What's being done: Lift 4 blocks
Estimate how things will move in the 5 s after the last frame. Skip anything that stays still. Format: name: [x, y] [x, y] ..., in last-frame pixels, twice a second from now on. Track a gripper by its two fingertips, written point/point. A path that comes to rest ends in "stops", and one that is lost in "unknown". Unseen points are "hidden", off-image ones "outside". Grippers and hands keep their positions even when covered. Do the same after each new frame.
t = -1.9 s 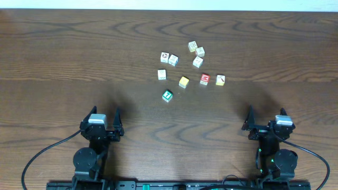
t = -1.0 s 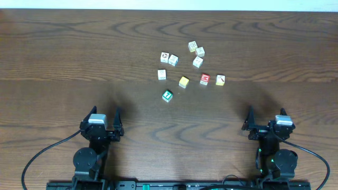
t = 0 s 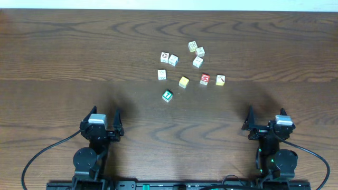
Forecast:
robot's right gripper: [251, 107]/[280, 109] [251, 107]/[280, 109] [251, 107]/[280, 109] [251, 107]/[280, 109] [251, 107]/[280, 109] [251, 107]/[280, 109] [251, 107]/[280, 109] [251, 107]/[280, 109] [251, 106]/[280, 108] [241, 108]/[269, 106] [235, 93]/[262, 89]

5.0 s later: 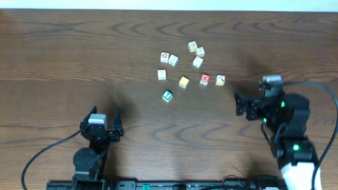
robot's right gripper: [235, 93]/[262, 89] [226, 91]/[251, 89] [224, 93]/[248, 92] [218, 81]/[242, 81] [214, 75]/[238, 77] [214, 75]/[233, 78] [214, 75]/[230, 77] [216, 76]/[228, 78] [212, 79]/[221, 79] [210, 79]/[219, 79] [212, 78]/[218, 78]

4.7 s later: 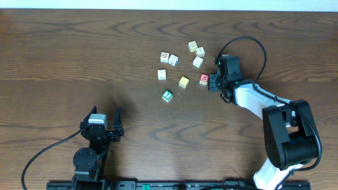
robot's right gripper: [211, 78]/[218, 78] [212, 80]/[218, 80] [220, 79]/[227, 79] [218, 102]/[224, 102] [203, 116]/[210, 114] [198, 98]/[205, 98] [192, 117]/[198, 117] [192, 117]/[198, 118] [193, 116]/[201, 116] [191, 115]/[205, 115] [187, 98]/[204, 99]

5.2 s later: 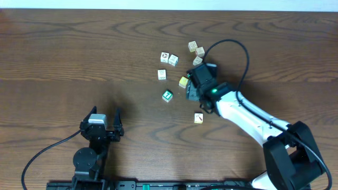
robot's right gripper: [191, 88]/[208, 91] [198, 73]/[213, 76] [195, 77]/[209, 80] [202, 75]/[213, 77] [202, 77]/[208, 78] [201, 80]/[207, 81] [214, 85]/[220, 85] [221, 103]/[228, 103] [208, 116]/[214, 116] stops

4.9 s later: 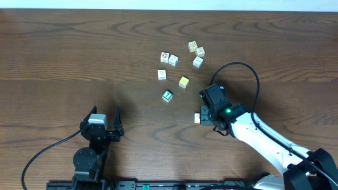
robot's right gripper: [206, 114]/[212, 115] [207, 118]/[213, 118] [207, 115]/[214, 115] [207, 116]/[214, 117] [207, 116]/[214, 117] [205, 116]/[215, 117] [205, 114]/[215, 114] [203, 108]/[214, 109] [221, 111]/[221, 111] [220, 117]/[220, 117] [216, 118]/[216, 118]

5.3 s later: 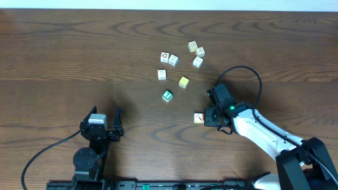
robot's right gripper: [211, 118]/[211, 118] [214, 116]/[215, 116] [209, 98]/[223, 98] [195, 81]/[212, 82] [175, 73]/[191, 76] [176, 75]/[188, 80] [173, 66]/[187, 71] [179, 71]/[192, 76] [179, 74]/[192, 79] [179, 78]/[191, 83] [180, 79]/[191, 84]

